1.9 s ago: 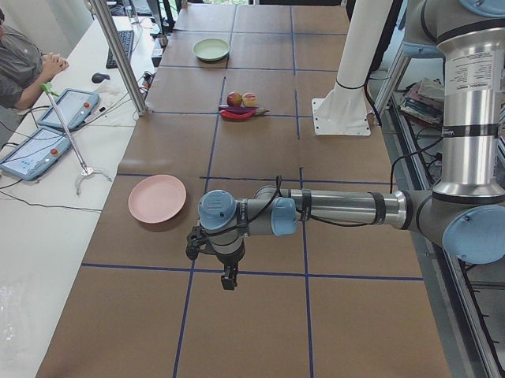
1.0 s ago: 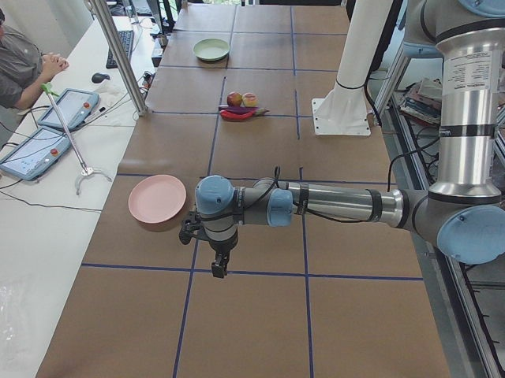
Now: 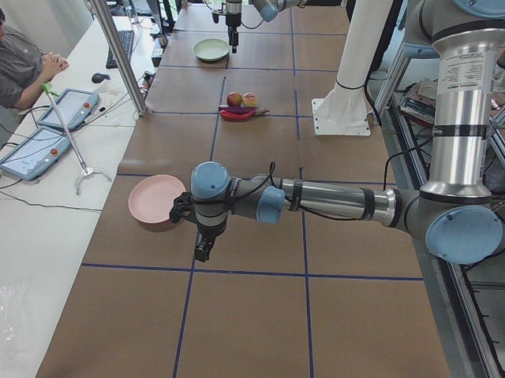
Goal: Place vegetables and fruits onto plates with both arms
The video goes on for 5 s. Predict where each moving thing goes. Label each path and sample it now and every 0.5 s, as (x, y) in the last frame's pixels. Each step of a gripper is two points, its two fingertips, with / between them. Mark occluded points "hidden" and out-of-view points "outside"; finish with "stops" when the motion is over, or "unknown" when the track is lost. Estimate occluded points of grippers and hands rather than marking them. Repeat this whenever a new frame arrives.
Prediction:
yellow-pink peach: (249, 100) (249, 100) (249, 99) (248, 93) (247, 87) (245, 80) (236, 59) (229, 51) (221, 44) stops
robot's left gripper: (206, 258)/(219, 233) (204, 256)/(217, 231) (205, 255)/(218, 231) (205, 254)/(219, 230) (205, 254)/(219, 230) (205, 254)/(219, 230) (206, 255)/(219, 231) (207, 255)/(221, 231) (207, 255)/(221, 231) (207, 254)/(220, 231) (200, 242)/(213, 219)
robot's right gripper: (234, 53)/(231, 46) (237, 86)/(236, 76) (244, 103)/(242, 91) (250, 106)/(248, 92) (251, 106)/(249, 94) (248, 86)/(246, 75) (236, 59)/(231, 50) (223, 45)/(216, 37) (220, 42)/(213, 36) (224, 43)/(217, 36) (222, 40)/(217, 32)

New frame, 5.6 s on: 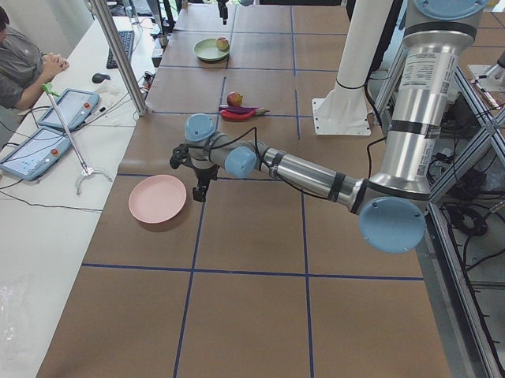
purple eggplant: (243, 109) (243, 109) (243, 109) (243, 109) (243, 109) (238, 109) (229, 109) (205, 124) (175, 154) (167, 174) (158, 194)
robot's left gripper: (208, 182)/(217, 164) (233, 141)/(236, 124) (237, 116)/(237, 103) (241, 113)/(241, 101) (247, 114)/(246, 104) (249, 116)/(249, 108) (242, 110)/(242, 105) (216, 125)/(215, 120) (176, 171)/(175, 167) (163, 210)/(163, 204) (161, 212)/(164, 195)
robot's right gripper: (228, 23)/(225, 16) (230, 22)/(229, 15) (230, 21)/(229, 15) (231, 22)/(229, 15) (230, 22)/(229, 15) (230, 22)/(229, 15) (230, 22)/(229, 15) (231, 23)/(229, 16) (231, 26)/(229, 19) (231, 29)/(229, 22) (231, 34)/(228, 28)

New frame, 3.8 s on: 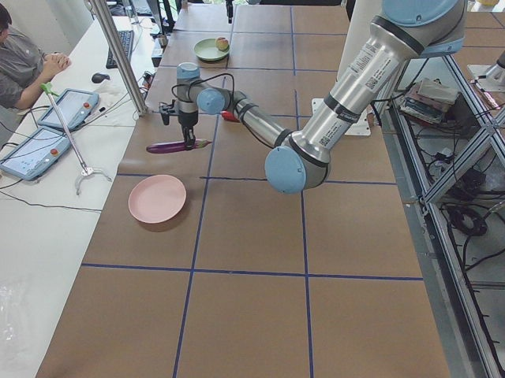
red pomegranate: hidden hidden hidden (233, 98) (233, 98) (233, 98) (233, 98) (233, 98) (232, 98) (228, 91) (211, 63)
purple eggplant: (178, 146) (169, 167) (161, 187) (153, 207) stops
robot's left gripper: (188, 152)/(187, 147) (165, 203)/(165, 199) (161, 212)/(163, 200) (167, 209)/(171, 190) (174, 204)/(178, 184) (175, 202)/(179, 183) (176, 202)/(179, 183) (176, 203)/(180, 183) (177, 203)/(180, 183) (179, 205)/(182, 186) (180, 206)/(183, 186)
robot's right gripper: (231, 25)/(230, 18) (231, 28)/(229, 21) (231, 31)/(229, 25) (230, 44)/(228, 38) (231, 67)/(230, 60) (225, 88)/(224, 78) (228, 97)/(225, 87) (233, 103)/(227, 92) (236, 106)/(230, 96) (229, 100)/(225, 91) (211, 72)/(207, 63)

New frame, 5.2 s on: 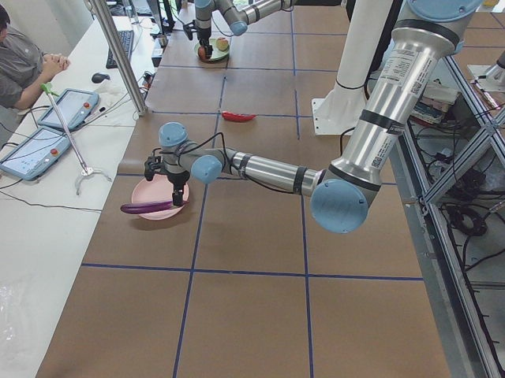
red chili pepper: (238, 117) (238, 117) (238, 117) (238, 117) (238, 117) (238, 117) (238, 117) (238, 117) (233, 115) (210, 127) (171, 152)
robot's left gripper: (180, 206)/(183, 186) (180, 205)/(183, 186) (180, 205)/(183, 186) (190, 192)/(193, 173) (211, 162)/(212, 146) (230, 134)/(229, 120) (239, 122)/(238, 110) (241, 121)/(241, 114) (241, 120)/(240, 117) (222, 123)/(221, 119) (181, 152)/(179, 149)
robot's right gripper: (208, 59)/(203, 51) (213, 44)/(207, 37) (213, 46)/(206, 38) (208, 37)/(202, 29) (215, 18)/(211, 11) (229, 17)/(225, 10) (233, 17)/(229, 11) stops

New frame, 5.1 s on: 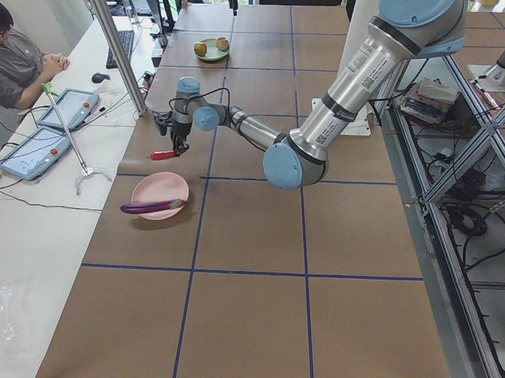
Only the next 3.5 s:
red chili pepper: (167, 154) (162, 176) (157, 195) stops
robot's left gripper: (177, 157)/(176, 153) (163, 187)/(162, 183) (164, 198)/(168, 181) (162, 205)/(172, 186) (196, 239)/(206, 216) (233, 262)/(238, 234) (240, 270)/(245, 242) (240, 271)/(245, 243)
robot's right gripper: (236, 17)/(233, 11) (236, 17)/(232, 11) (237, 17)/(233, 11) (242, 16)/(239, 10) (250, 10)/(247, 3) (254, 8)/(253, 2) (256, 9)/(255, 2) (258, 8)/(257, 2)

